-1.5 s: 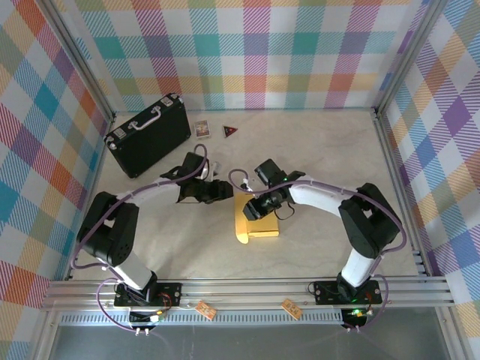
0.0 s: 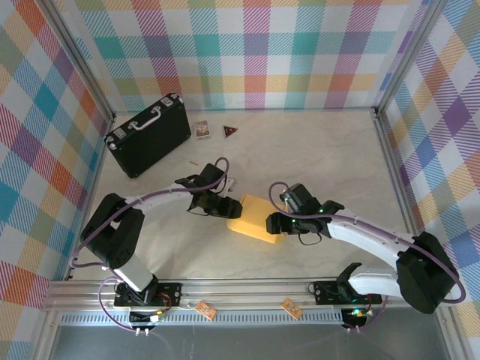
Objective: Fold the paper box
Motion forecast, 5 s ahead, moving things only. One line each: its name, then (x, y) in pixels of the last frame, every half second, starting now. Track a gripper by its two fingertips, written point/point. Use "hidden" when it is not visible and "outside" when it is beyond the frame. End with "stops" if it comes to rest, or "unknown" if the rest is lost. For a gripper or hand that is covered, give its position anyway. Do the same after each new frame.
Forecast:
yellow paper box: (257, 219) (253, 219) (249, 218) (248, 216) (248, 216) (248, 216) (248, 215) stops
robot's left gripper: (228, 212)/(239, 214) (227, 221)/(238, 223) (220, 220)/(231, 221) (222, 217)/(231, 218) (222, 217)/(231, 218) (223, 217)/(231, 218) (223, 216)/(231, 217) stops
robot's right gripper: (269, 227)/(286, 226) (264, 223)/(280, 221) (257, 221)/(271, 218) (262, 208)/(273, 206) (266, 206)/(270, 205) (267, 208)/(268, 207) (266, 207)/(266, 207) (266, 207)/(266, 207) (265, 207)/(266, 207) (256, 204)/(257, 204) (250, 211)/(251, 211)

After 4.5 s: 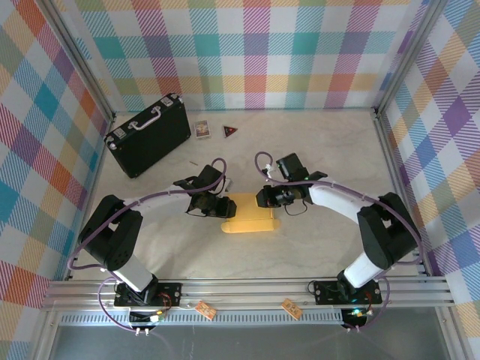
robot's left gripper: (226, 212)/(233, 213) (224, 214)/(234, 215) (219, 209)/(224, 209) (222, 209)/(225, 208) (224, 207)/(227, 206) (222, 208)/(225, 207) (212, 203)/(220, 202) (210, 206)/(224, 207) (215, 218)/(229, 218) (216, 225)/(230, 224) (216, 226)/(230, 225)
robot's right gripper: (256, 204)/(257, 204) (250, 211)/(251, 211) (249, 210)/(250, 210) (249, 210)/(250, 210) (249, 210)/(250, 210) (249, 210)/(251, 210) (250, 201)/(257, 200) (266, 209)/(279, 206) (267, 217)/(280, 214) (263, 221)/(274, 218) (261, 222)/(272, 219)

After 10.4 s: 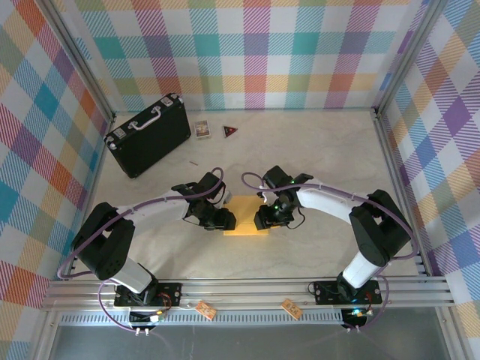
robot's right gripper: (258, 229)/(269, 227) (259, 228)/(267, 227) (258, 228)/(265, 227) (257, 229)/(268, 228) (258, 231)/(268, 231) (259, 232)/(266, 232) (261, 231)/(267, 231) (260, 229)/(267, 229) (260, 228)/(266, 228) (259, 229)/(265, 228) (258, 217)/(268, 214)

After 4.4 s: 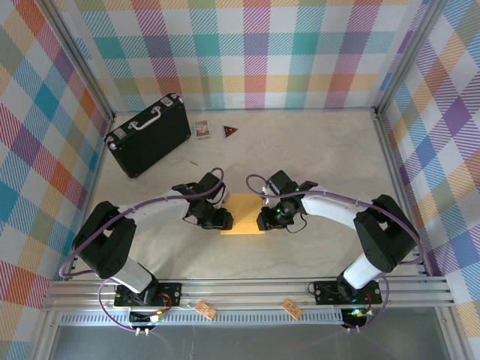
robot's right gripper: (259, 229)/(265, 228) (259, 223)/(268, 221) (247, 186)/(257, 181) (253, 192)/(265, 187) (269, 226)/(279, 226) (261, 228)/(268, 230) (262, 235)/(269, 237) (260, 233)/(264, 235) (259, 232)/(260, 233) (259, 232)/(260, 232) (260, 231)/(269, 233)

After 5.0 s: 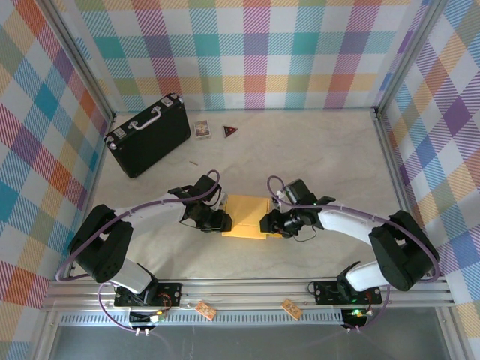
robot's right gripper: (260, 231)/(268, 233) (261, 215)/(269, 215) (253, 213)/(260, 214) (253, 212)/(259, 213) (252, 213)/(258, 214) (251, 212)/(257, 213) (251, 212)/(257, 213) (250, 212)/(257, 213) (251, 212)/(257, 213) (252, 212)/(259, 213) (254, 207)/(262, 208)

